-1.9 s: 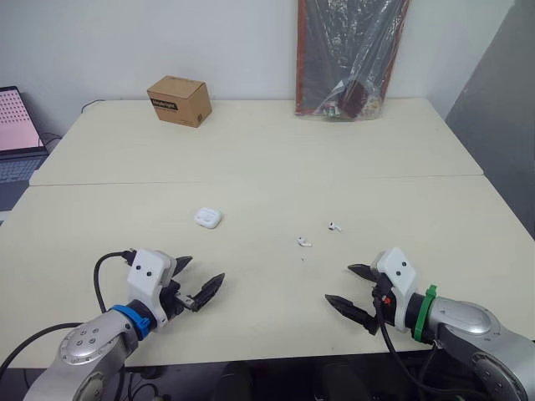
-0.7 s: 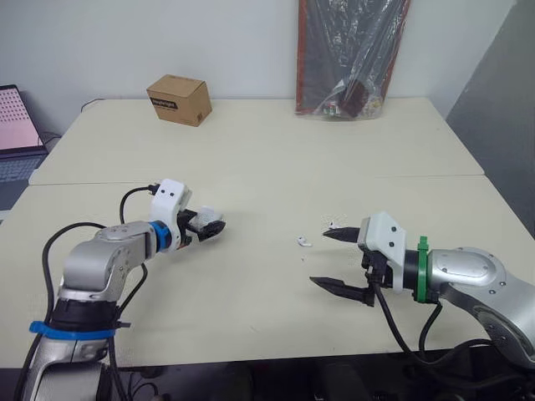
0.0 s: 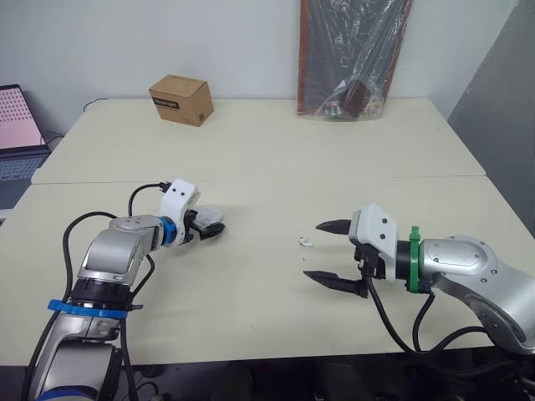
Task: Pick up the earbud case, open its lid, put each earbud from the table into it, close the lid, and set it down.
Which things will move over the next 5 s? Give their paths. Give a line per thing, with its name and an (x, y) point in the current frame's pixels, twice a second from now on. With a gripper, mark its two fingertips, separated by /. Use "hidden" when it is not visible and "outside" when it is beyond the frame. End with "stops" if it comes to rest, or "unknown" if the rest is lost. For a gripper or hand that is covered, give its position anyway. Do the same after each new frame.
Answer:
white earbud case: (208, 218) (210, 216) (231, 200) (257, 177) (272, 176) (278, 177) (279, 179) (278, 181) (278, 195) (280, 212) (273, 212)
left gripper: (203, 209)/(225, 225) (206, 211)/(222, 223) (227, 194)/(241, 211) (253, 165)/(265, 194) (269, 161)/(276, 196) (276, 161)/(282, 198) (277, 162)/(285, 198) (273, 166)/(283, 208) (264, 174)/(272, 215) (257, 184)/(261, 216) (260, 196)/(263, 219)
right gripper: (315, 227)/(303, 272) (317, 228)/(304, 272) (307, 207)/(292, 242) (294, 185)/(273, 194) (281, 181)/(263, 187) (277, 180)/(263, 185) (280, 181)/(269, 185) (279, 181)/(270, 185) (282, 191)/(273, 201) (285, 205)/(277, 222) (279, 204)/(271, 222)

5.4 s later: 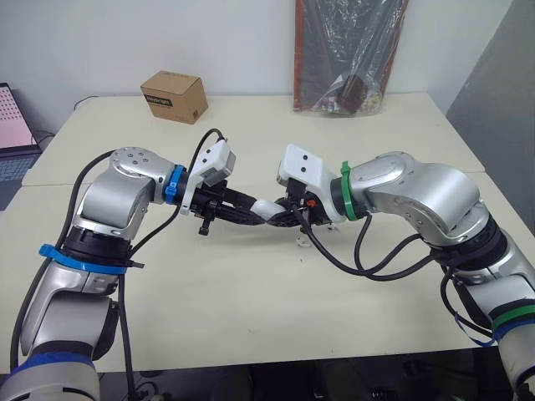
white earbud case: (268, 211) (267, 215) (271, 213) (272, 209) (267, 207) (262, 206) (260, 208) (242, 194) (244, 192) stops
left gripper: (262, 205)/(266, 221) (261, 208)/(264, 226) (265, 207)/(268, 224) (267, 206)/(269, 221) (264, 206)/(267, 220) (261, 206)/(264, 219) (260, 211)/(264, 224) (242, 198)/(246, 210) (244, 196)/(248, 208) (245, 194)/(250, 206) (247, 194)/(252, 206)
right gripper: (273, 203)/(266, 221) (272, 206)/(265, 226) (269, 202)/(261, 228) (269, 195)/(260, 224) (271, 190)/(260, 217) (273, 185)/(261, 210) (274, 175)/(261, 197) (302, 189)/(293, 212) (301, 210)/(292, 230) (300, 231)/(292, 247) (298, 239)/(292, 249)

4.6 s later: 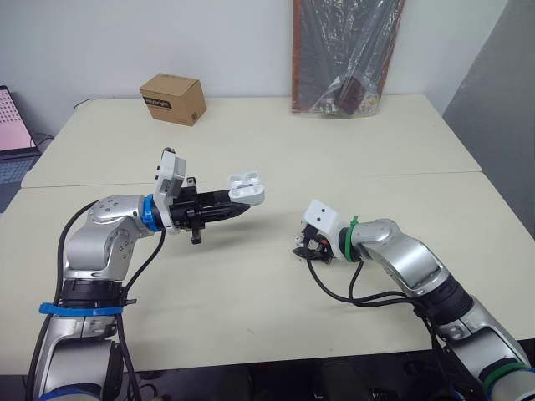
white earbud case: (246, 190) (247, 190) (248, 192) (249, 193) (249, 193) (251, 194) stops
white earbud: (304, 242) (301, 242) (327, 258) (341, 275) (346, 282) stops
left gripper: (246, 194)/(251, 206) (247, 195)/(252, 206) (248, 196)/(253, 208) (249, 197)/(254, 209) (249, 197)/(254, 210) (251, 198)/(256, 210) stops
right gripper: (300, 235)/(292, 251) (298, 240)/(293, 248) (323, 254)/(320, 263) (334, 271)/(335, 282) (337, 267)/(341, 288) (341, 266)/(344, 290) (344, 270)/(344, 293) (344, 272)/(344, 290) (344, 273)/(344, 289) (343, 274)/(343, 288) (342, 277)/(342, 285)

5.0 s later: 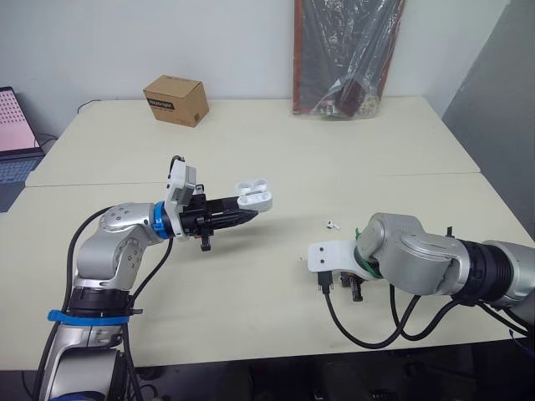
white earbud case: (254, 196) (252, 186) (254, 186) (254, 185) (255, 182) (255, 179) (258, 175) (262, 171) (260, 169) (255, 168) (250, 170)
white earbud: (346, 281) (308, 252) (275, 201) (246, 159) (243, 166) (244, 167) (249, 165) (253, 162) (251, 163) (248, 164) (244, 168)
left gripper: (254, 200)/(259, 212) (252, 190)/(257, 202) (253, 190)/(258, 201) (254, 188)/(259, 200) (254, 185)/(259, 197) (254, 181)/(259, 194) (257, 176)/(262, 189) (260, 171)/(265, 184) (256, 170)/(263, 182) (251, 170)/(257, 180) (245, 173)/(252, 183)
right gripper: (342, 277)/(342, 285) (308, 248)/(303, 256) (277, 198)/(269, 205) (248, 155)/(237, 163) (245, 163)/(234, 169) (246, 165)/(235, 171) (251, 163)/(241, 168) (258, 159)/(244, 168) (268, 162)/(251, 176) (281, 168)/(264, 188) (298, 179)/(281, 202)

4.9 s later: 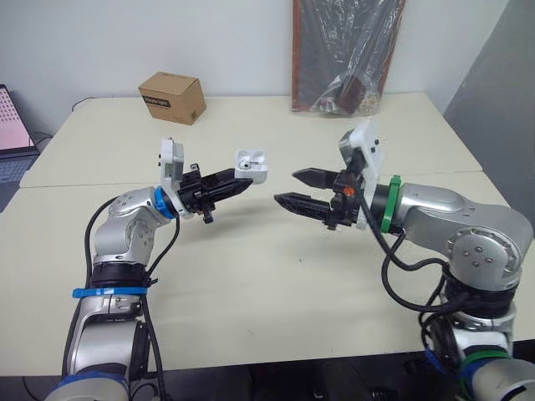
white earbud case: (251, 167) (247, 183) (246, 189) (247, 189) (248, 191) (250, 195) stops
white earbud: (245, 165) (240, 180) (239, 187) (240, 187) (241, 189) (242, 194) stops
white earbud: hidden (332, 226) (332, 226) (335, 227) (338, 241) (340, 265) (340, 274) stops
left gripper: (246, 170)/(253, 180) (242, 185)/(249, 196) (240, 191)/(248, 203) (241, 191)/(249, 203) (242, 193)/(250, 205) (244, 197)/(251, 210) stops
right gripper: (292, 174)/(273, 197) (323, 202)/(310, 222) (331, 216)/(321, 234) (334, 221)/(326, 233) (336, 237)/(333, 246) (335, 260)/(335, 270) (334, 269)/(336, 280) (334, 264)/(339, 287) (338, 264)/(341, 290) (340, 267)/(340, 291) (339, 268)/(338, 290)

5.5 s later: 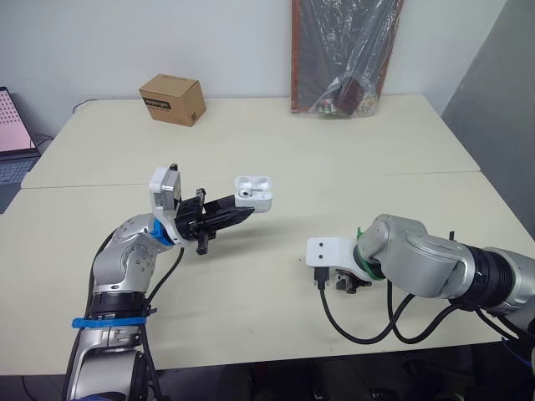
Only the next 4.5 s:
white earbud case: (253, 195) (253, 195) (253, 195) (251, 190) (249, 187) (250, 184) (252, 183) (254, 182) stops
white earbud: (245, 192) (245, 192) (245, 192) (242, 187) (241, 184) (241, 181) (244, 181) (247, 180) stops
white earbud: (343, 277) (341, 278) hidden (308, 251) (291, 231) (280, 195) (270, 180) (262, 170) (264, 175) hidden
left gripper: (247, 196)/(255, 209) (247, 196)/(255, 209) (247, 196)/(255, 209) (244, 192)/(252, 204) (243, 188)/(251, 200) (244, 185)/(252, 196) (246, 184)/(255, 196) (249, 184)/(257, 195) stops
right gripper: (338, 270)/(336, 288) (337, 274)/(336, 285) (340, 274)/(339, 283) (311, 253)/(309, 263) (288, 225)/(284, 235) (278, 188)/(272, 198) (269, 174)/(262, 183) (261, 163)/(253, 172) (262, 166)/(253, 178) (266, 159)/(252, 177)

